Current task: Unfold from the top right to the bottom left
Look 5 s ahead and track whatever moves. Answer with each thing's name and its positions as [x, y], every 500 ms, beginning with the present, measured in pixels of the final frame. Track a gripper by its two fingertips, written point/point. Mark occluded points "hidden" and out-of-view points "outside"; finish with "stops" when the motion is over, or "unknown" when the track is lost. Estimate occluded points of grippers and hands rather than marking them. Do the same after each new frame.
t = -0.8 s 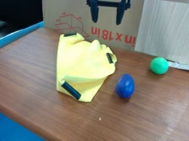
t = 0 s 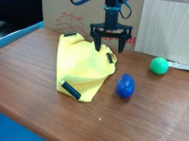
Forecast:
yellow cloth: [83, 67] [83, 67] [83, 67] [83, 67] [83, 67] [83, 67] [82, 67] [82, 67] [78, 68] [69, 70] [59, 72]
black robot gripper: [98, 52]/[120, 53] [98, 54]/[120, 56] [99, 57]/[121, 59] [100, 61]/[118, 62] [102, 63]/[113, 64] [100, 60]/[105, 61] [89, 54]/[94, 53] [68, 51]/[73, 51] [48, 52]/[53, 51] [31, 56]/[35, 55] [13, 61]/[17, 60]

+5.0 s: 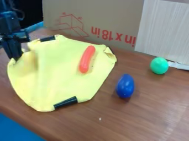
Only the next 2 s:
yellow cloth: [59, 72] [55, 71] [52, 70] [49, 70] [48, 69]
black robot gripper: [13, 61]/[17, 60] [2, 64]/[6, 63] [1, 62]/[2, 61] [0, 64]/[0, 61] [0, 64]/[7, 62]

